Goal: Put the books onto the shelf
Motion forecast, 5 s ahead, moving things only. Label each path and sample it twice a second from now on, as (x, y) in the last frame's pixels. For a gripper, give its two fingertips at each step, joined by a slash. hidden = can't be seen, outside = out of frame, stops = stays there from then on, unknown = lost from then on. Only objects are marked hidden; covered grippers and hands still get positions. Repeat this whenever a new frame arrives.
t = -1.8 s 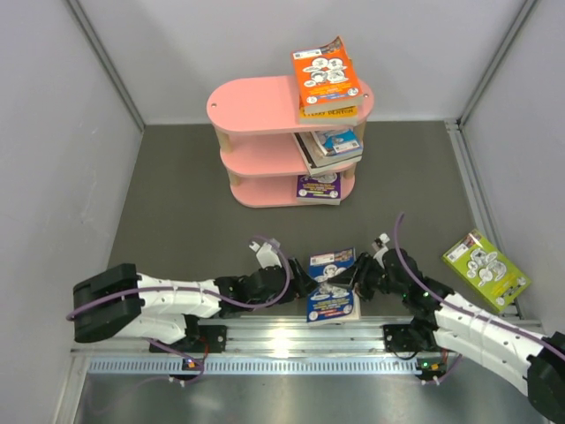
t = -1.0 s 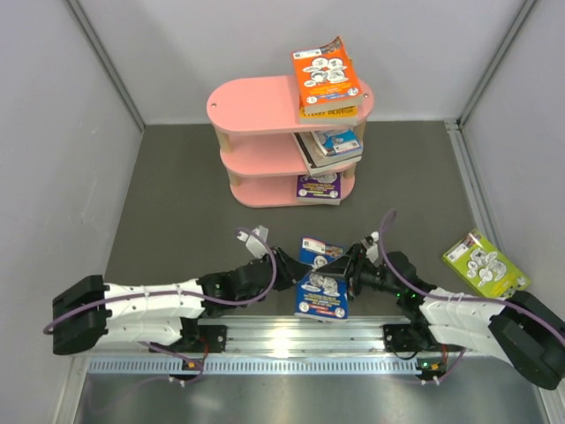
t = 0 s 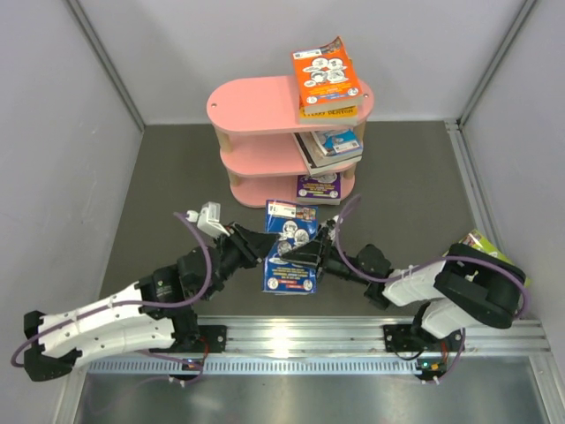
dark blue book: (290, 246) (280, 234) (269, 221) (255, 207) (240, 195) (242, 201) (261, 226) (283, 256) (299, 248) (299, 239) (287, 226)
robot's left gripper: (273, 235)/(277, 234) (261, 229)/(266, 228) (259, 216)/(264, 214) (239, 193)/(241, 191) (222, 181)/(222, 178) (224, 191)/(223, 188) (236, 216)/(237, 212) (257, 253)/(261, 249) (255, 247)/(280, 235) (235, 255)/(256, 242) (235, 259)/(258, 246)
robot's right gripper: (280, 257)/(277, 273) (264, 257)/(258, 273) (270, 253)/(258, 266) (267, 244)/(254, 257) (264, 226)/(246, 240) (271, 223)/(256, 233) (284, 238)/(282, 240) (303, 262)/(303, 264) (316, 240)/(317, 242) (313, 242)/(314, 244) (298, 218)/(299, 221)

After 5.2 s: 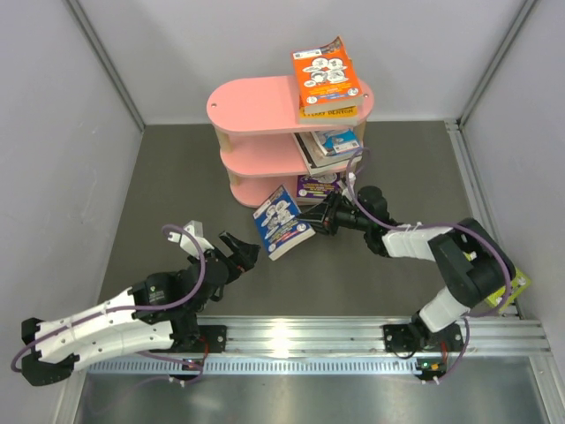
dark blue book: (283, 222) (293, 198) (321, 181) (325, 184) (322, 179) stops
robot's left gripper: (235, 259)/(258, 246) (236, 260)/(259, 248) (238, 260)/(262, 248) (240, 260)/(264, 248) (239, 258)/(264, 248) (239, 256)/(265, 246) (242, 255)/(268, 245) (262, 266)/(286, 259) (279, 280)/(303, 276) (273, 284)/(295, 279) (266, 283)/(287, 277)
robot's right gripper: (296, 217)/(297, 220) (311, 197)/(311, 200) (338, 184)/(338, 187) (343, 188)/(343, 191) (339, 182)/(340, 185) (339, 174)/(341, 181) (365, 165)/(367, 178) (449, 167)/(462, 186) (486, 227)/(497, 247) (486, 238)/(494, 253) (404, 230)/(411, 239)

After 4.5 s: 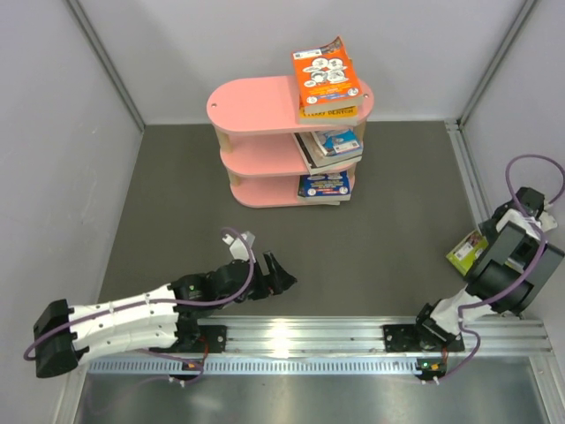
lime green book: (489, 269) (482, 265) (476, 261) (475, 261) (478, 258) (480, 258) (463, 250) (456, 246) stops
robot's left gripper: (273, 284)/(295, 279) (266, 283)/(287, 277) (262, 284)/(283, 278) (261, 286)/(283, 280) (260, 290)/(284, 284) (248, 287)/(268, 279) (240, 289)/(260, 281) (245, 289)/(267, 282) (248, 289)/(269, 281) (246, 291)/(266, 283) (241, 294)/(261, 285)
robot's right gripper: (486, 238)/(494, 253) (404, 230)/(411, 239) (398, 206)/(408, 217) (493, 238)/(504, 265) (492, 245)/(502, 271) (486, 246)/(498, 265) (463, 221)/(474, 236) (379, 220)/(379, 220) (477, 207)/(490, 233) (484, 219)/(496, 245) (491, 235)/(508, 257)

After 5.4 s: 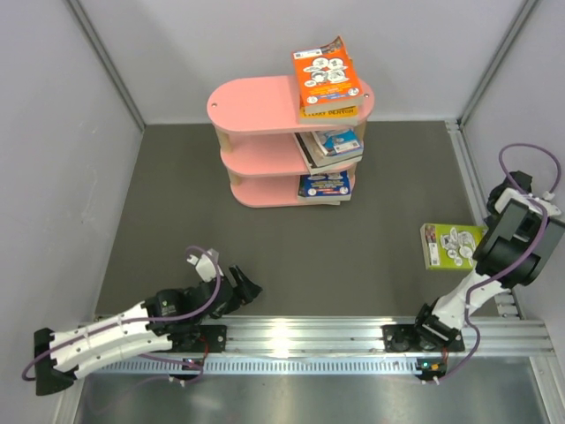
lime green book: (456, 246) (429, 252) (373, 268) (359, 272) (358, 273) (364, 273) (359, 280) (350, 280) (340, 281) stops
robot's left gripper: (239, 298)/(259, 289) (238, 300)/(258, 291) (241, 297)/(262, 289) (274, 278)/(299, 274) (321, 270)/(345, 267) (347, 285)/(355, 279) (346, 296)/(347, 296) (333, 273)/(333, 273) (305, 283)/(323, 278) (317, 277)/(337, 274) (327, 276)/(327, 276)
robot's right gripper: (499, 237)/(513, 258) (461, 226)/(474, 249) (342, 219)/(362, 232) (383, 217)/(409, 234) (369, 256)/(394, 272) (366, 248)/(377, 256) (365, 254)/(365, 254) (352, 263)/(375, 276) (342, 265)/(361, 277) (342, 260)/(360, 271) (347, 258)/(366, 267)

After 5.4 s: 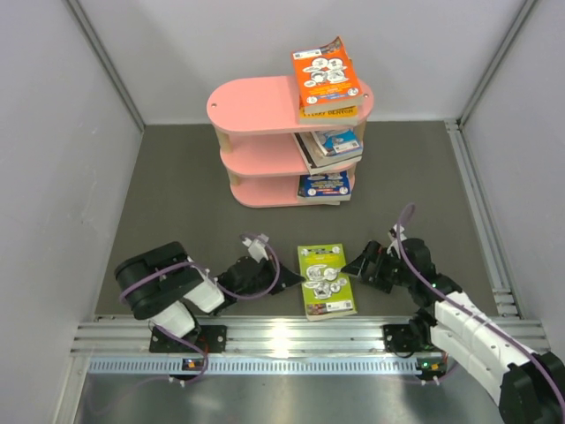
lime green book: (326, 281) (331, 280) (335, 276) (326, 234) (315, 202) (315, 187) (321, 179) (336, 143) (334, 129) (335, 135) (336, 141)
robot's left gripper: (304, 279)/(304, 279) (307, 282)/(308, 282) (305, 284)/(315, 274) (291, 243)/(309, 241) (273, 254)/(294, 252) (268, 259)/(289, 257) (267, 262)/(288, 259) (263, 261)/(284, 259) stops
robot's right gripper: (342, 271)/(361, 281) (338, 283)/(347, 290) (346, 283)/(349, 284) (336, 246)/(338, 248) (324, 195)/(325, 197) (329, 183)/(329, 185) (333, 190)/(333, 193) (349, 150)/(348, 154) (347, 129)/(346, 133) (347, 131)/(344, 144) (358, 148)/(358, 161)

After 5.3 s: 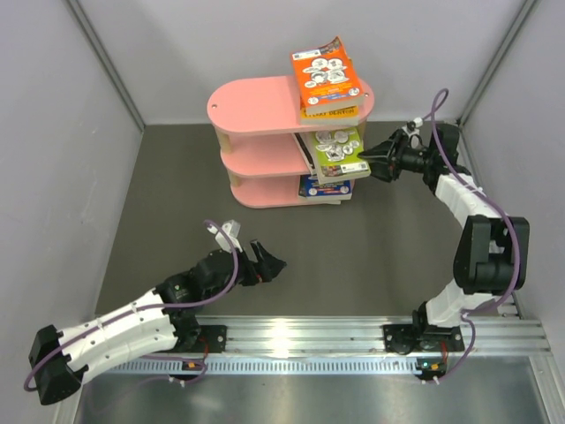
lime green book: (337, 145) (336, 140) (335, 134) (334, 131) (333, 131) (332, 128) stops
robot's left gripper: (263, 266)/(285, 263) (264, 267)/(285, 264) (263, 268)/(285, 265) (263, 268)/(284, 264) (263, 268)/(284, 264) (263, 269)/(284, 266) (263, 270)/(283, 266) (260, 271)/(281, 267) (245, 256)/(270, 252) (202, 226)/(234, 221) (172, 227)/(200, 216)
robot's right gripper: (358, 156)/(359, 167) (361, 159)/(361, 162) (360, 140)/(360, 143) (360, 128)/(362, 149) (361, 148)/(363, 165) (363, 147)/(363, 151) (359, 142)/(360, 146) (363, 130)/(366, 151) (378, 167)/(389, 174) (381, 212)/(397, 212) (374, 225)/(389, 228)

